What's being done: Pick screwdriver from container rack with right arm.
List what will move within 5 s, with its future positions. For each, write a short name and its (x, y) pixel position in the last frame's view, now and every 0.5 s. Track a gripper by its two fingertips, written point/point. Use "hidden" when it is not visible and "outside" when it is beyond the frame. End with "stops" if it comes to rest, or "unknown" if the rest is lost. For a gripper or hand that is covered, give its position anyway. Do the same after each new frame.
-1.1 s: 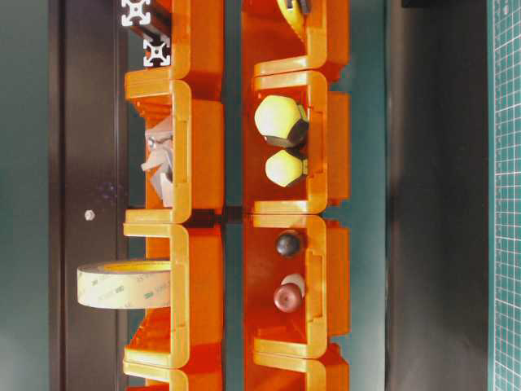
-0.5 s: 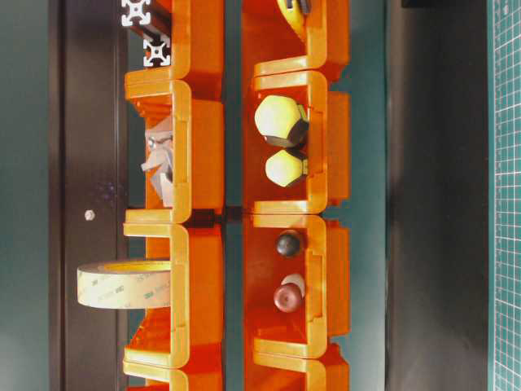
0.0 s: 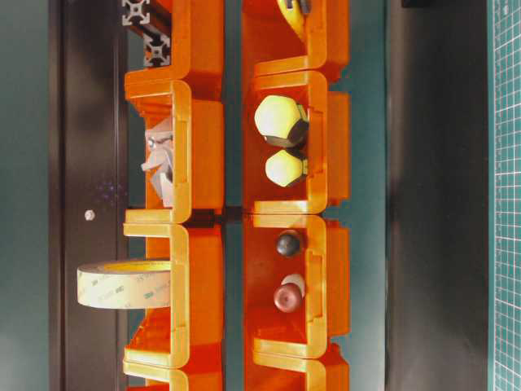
large yellow and black screwdriver: (284, 122) (284, 122) (284, 122) (284, 122) (284, 122) (284, 122) (281, 118) (272, 107) (240, 76) (191, 34) (215, 46)
black two-finger gripper: outside outside outside (186, 56)/(278, 47) (222, 113)/(312, 112) (247, 139)/(319, 140) (256, 139)/(308, 142) (244, 122)/(296, 129) (207, 88)/(257, 98) (146, 31)/(180, 40) outside

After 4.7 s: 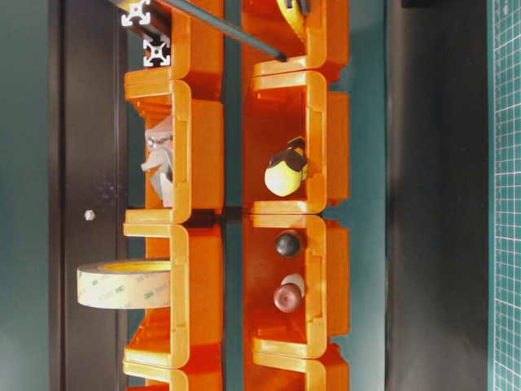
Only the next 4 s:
large yellow and black screwdriver: (167, 7) (251, 75) (335, 144) (415, 188) (480, 189) (510, 186) (519, 259) (519, 332) (519, 332)
black two-finger gripper: outside outside outside (456, 186)/(392, 223) (518, 182)/(470, 222) (519, 165)/(509, 204) (519, 139)/(519, 181) (496, 122)/(501, 162) (460, 122)/(473, 150)

